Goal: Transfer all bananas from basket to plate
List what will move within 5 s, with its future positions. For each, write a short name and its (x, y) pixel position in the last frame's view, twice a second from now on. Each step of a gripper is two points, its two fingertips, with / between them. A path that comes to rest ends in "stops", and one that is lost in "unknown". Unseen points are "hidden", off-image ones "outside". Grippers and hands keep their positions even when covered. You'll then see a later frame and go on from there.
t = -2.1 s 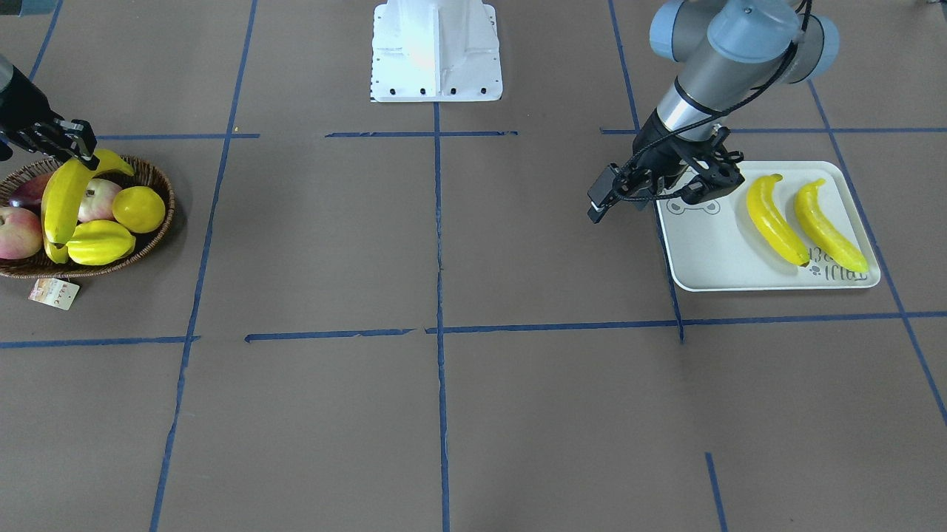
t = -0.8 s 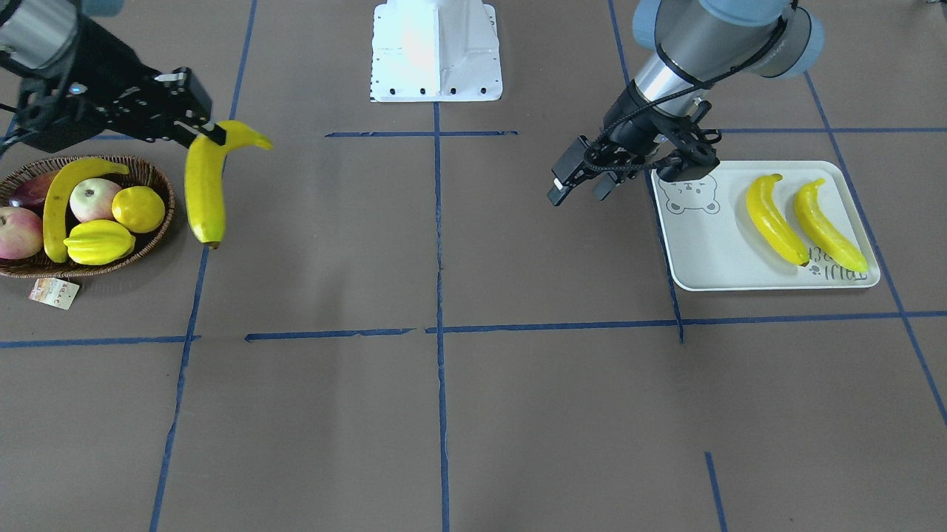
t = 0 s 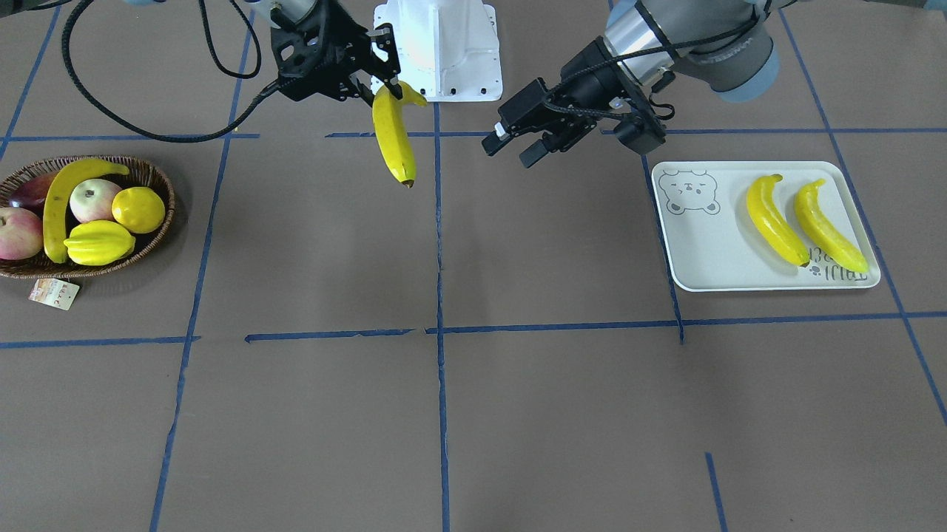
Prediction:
yellow banana: (394, 132) (408, 127) (419, 124) (419, 124) (420, 124) (426, 129) (460, 152) (600, 184) (677, 202) (723, 211) (750, 218)
robot's left gripper: (521, 162)/(487, 150) (462, 144)/(425, 129) (443, 139)/(405, 124) (438, 141)/(401, 127) (426, 142)/(404, 134) (422, 143)/(409, 138) (460, 174)/(447, 173) (609, 215)/(596, 218) (707, 222)/(693, 226) (743, 233)/(729, 238) (759, 234)/(737, 242)
robot's right gripper: (402, 93)/(382, 103) (420, 85)/(401, 95) (421, 84)/(402, 94) (422, 83)/(402, 94) (422, 83)/(402, 94) (431, 72)/(387, 95) (429, 67)/(378, 95) (416, 80)/(363, 107) (405, 91)/(351, 115) (401, 95)/(347, 118) (398, 96)/(344, 119)

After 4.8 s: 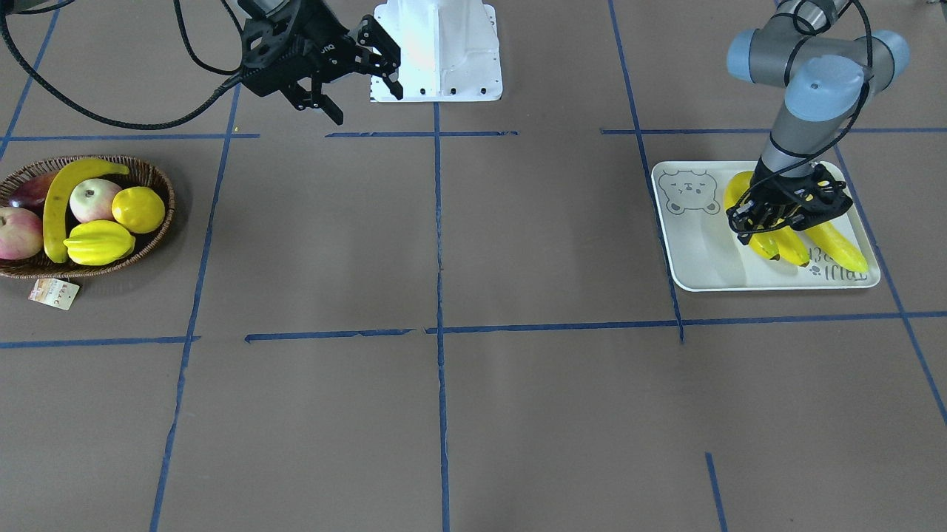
robot's left gripper: (756, 235)/(741, 241) (753, 227)/(712, 239) (686, 212)/(643, 223) (624, 203)/(581, 216) (602, 200)/(559, 214) stops
robot's right gripper: (400, 95)/(346, 119) (377, 98)/(323, 120) (271, 105)/(217, 117) (158, 99)/(102, 109) (102, 137)/(57, 141) (82, 158)/(40, 154) (92, 164)/(49, 160) (93, 170)/(51, 165) (89, 174)/(66, 172) (71, 167)/(52, 165) (50, 147)/(33, 149)

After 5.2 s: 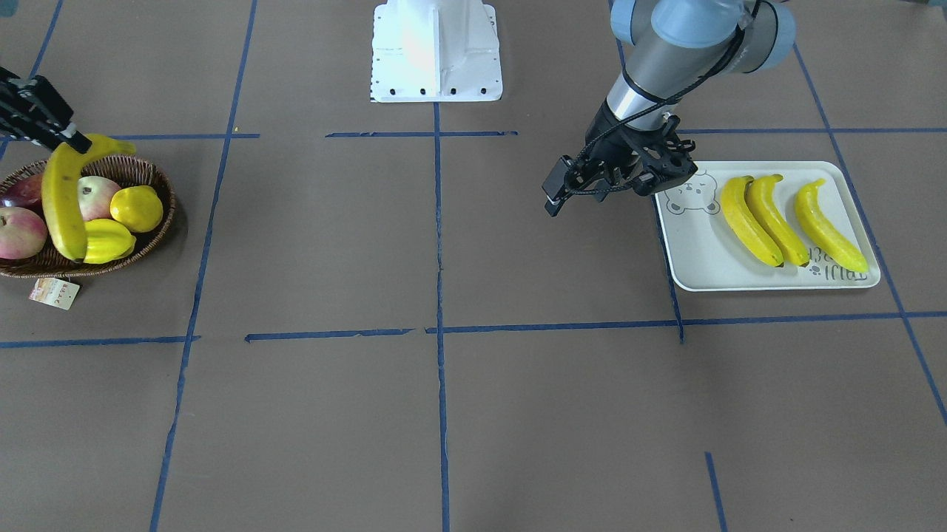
yellow banana: (65, 192) (256, 192) (363, 184) (412, 171) (459, 158) (460, 158) (502, 175) (548, 193) (615, 204) (683, 214) (707, 228)
robot's left gripper: (594, 198)/(552, 211) (576, 195)/(534, 203) (537, 188)/(500, 191) (495, 179)/(458, 180) (473, 172)/(435, 172) (456, 175)/(440, 173) (459, 178)/(445, 177) (541, 214)/(527, 216) (657, 229)/(642, 234) (701, 235)/(688, 241) (722, 240)/(698, 251)
robot's right gripper: (92, 150)/(75, 155) (277, 158)/(257, 166) (400, 130)/(380, 140) (446, 113)/(425, 123) (455, 111)/(435, 121) (460, 109)/(438, 120) (470, 93)/(421, 120) (457, 93)/(406, 119) (441, 109)/(389, 132) (438, 113)/(387, 135) (435, 115)/(384, 137)

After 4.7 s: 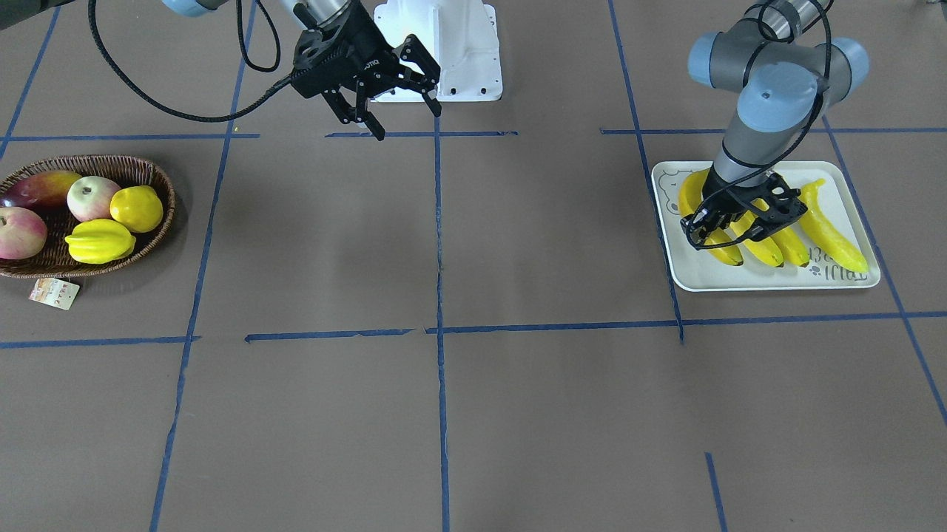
robot's left gripper: (708, 238)/(695, 245) (728, 236)/(695, 251) (768, 226)/(721, 239) (895, 221)/(835, 226) outside/(943, 204) outside outside outside outside outside outside
robot's right gripper: (438, 113)/(386, 135) (429, 119)/(378, 140) (340, 164)/(281, 178) (131, 205)/(56, 224) outside outside outside outside outside outside outside

